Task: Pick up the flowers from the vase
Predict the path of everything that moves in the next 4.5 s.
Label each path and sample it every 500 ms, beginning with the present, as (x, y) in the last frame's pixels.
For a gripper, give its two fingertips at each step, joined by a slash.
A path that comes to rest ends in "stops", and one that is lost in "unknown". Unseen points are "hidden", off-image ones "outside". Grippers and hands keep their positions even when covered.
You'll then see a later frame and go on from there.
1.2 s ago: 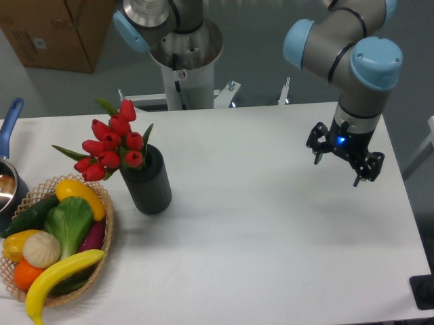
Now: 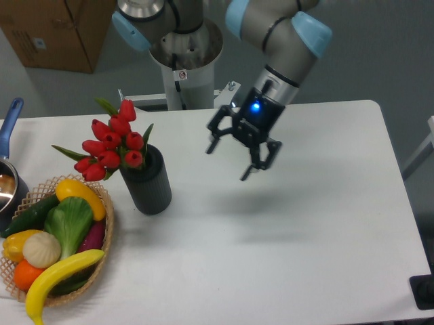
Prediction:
red tulip bouquet: (116, 147) (116, 147) (116, 147) (116, 147) (116, 147) (115, 147) (124, 146) (130, 129) (159, 110) (237, 129)
gripper: (243, 176)/(211, 152) (201, 176)/(171, 147) (171, 179)/(145, 148) (171, 170)/(145, 140) (149, 168)/(127, 137) (126, 163)/(124, 161) (134, 158)/(134, 158) (123, 138)/(123, 138) (156, 126)/(156, 126) (239, 138)/(239, 138)

